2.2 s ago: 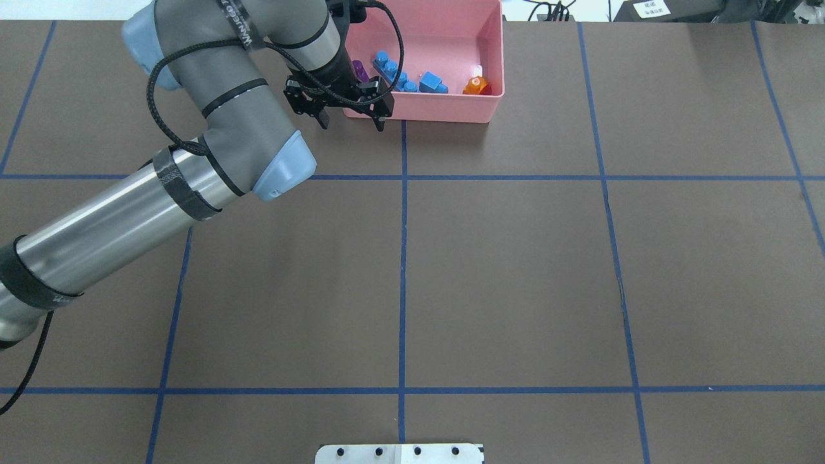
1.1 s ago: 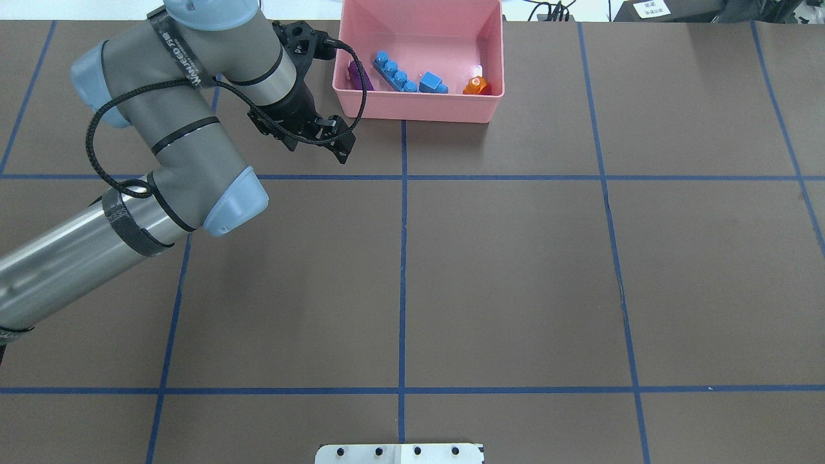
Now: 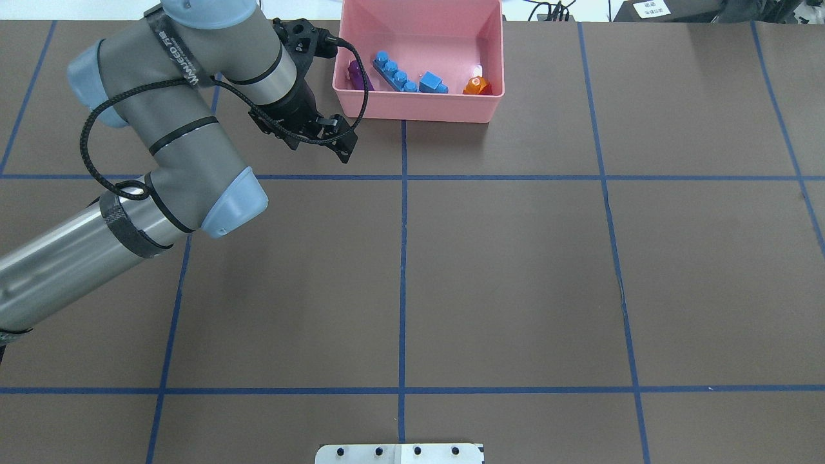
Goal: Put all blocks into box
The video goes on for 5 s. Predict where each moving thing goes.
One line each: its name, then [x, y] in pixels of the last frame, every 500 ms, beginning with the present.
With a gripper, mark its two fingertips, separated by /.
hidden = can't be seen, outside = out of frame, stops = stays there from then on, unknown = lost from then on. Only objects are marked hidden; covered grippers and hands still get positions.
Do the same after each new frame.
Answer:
green block: hidden hidden hidden hidden hidden hidden [749, 104] [660, 47] [561, 21] [478, 17] [449, 64]
robot's left gripper: [299, 146]/[345, 158] [299, 146]/[345, 158] [265, 157]/[311, 171] [172, 164]/[217, 186] [49, 146]/[101, 164] outside outside outside outside outside outside
robot's right gripper: outside outside outside outside [817, 244]/outside [791, 168]/[809, 169] [745, 88]/[767, 90] [655, 30]/[679, 30] outside outside [441, 15]/[469, 21]

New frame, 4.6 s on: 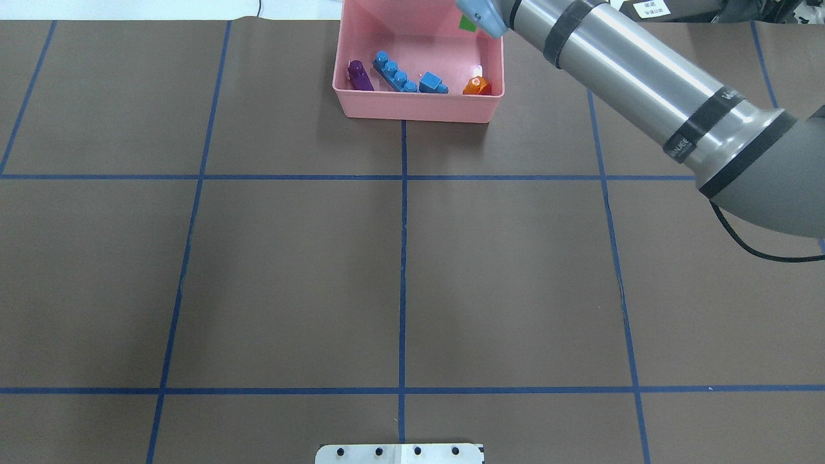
green block: [469, 17] [447, 69] [465, 47] stops
robot's right gripper: outside/[486, 1] [438, 15]/[472, 22] outside/[507, 3] [597, 8]/[654, 3] [812, 43]/outside outside outside outside outside outside outside

